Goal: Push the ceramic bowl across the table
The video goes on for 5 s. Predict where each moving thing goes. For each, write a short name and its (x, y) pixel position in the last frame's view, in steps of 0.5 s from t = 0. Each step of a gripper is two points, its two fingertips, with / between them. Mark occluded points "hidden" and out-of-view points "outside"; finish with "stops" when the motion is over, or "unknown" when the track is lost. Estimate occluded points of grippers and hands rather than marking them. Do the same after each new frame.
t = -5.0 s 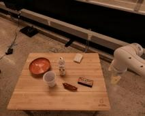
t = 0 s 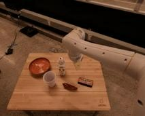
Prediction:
robot's right gripper: (76, 69)/(69, 59) (75, 68)/(68, 58) (74, 67)/(66, 58) (72, 67)/(64, 57) (71, 66)/(62, 57) (69, 65)/(60, 57) (66, 64)/(56, 56) (62, 63)/(52, 56) (58, 62)/(47, 56) (56, 61)/(45, 56) (54, 62)/(43, 57)

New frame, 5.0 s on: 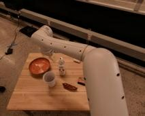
robot's right gripper: (54, 62)/(43, 57) (52, 62)/(41, 58) (51, 64)/(40, 60) (50, 65)/(39, 61) (49, 66)/(38, 63) (47, 67)/(36, 65) (46, 68)/(35, 66) (46, 69)/(34, 67) (45, 70)/(33, 68) (44, 71)/(33, 69) (44, 71)/(32, 70)

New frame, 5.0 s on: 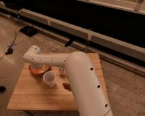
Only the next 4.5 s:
robot's right gripper: (44, 71)/(32, 70) (43, 71)/(31, 70) (43, 71)/(31, 70) (43, 70)/(30, 70) (42, 70)/(30, 71) (42, 70)/(29, 71) (41, 70)/(29, 71) (41, 70)/(28, 71) stops

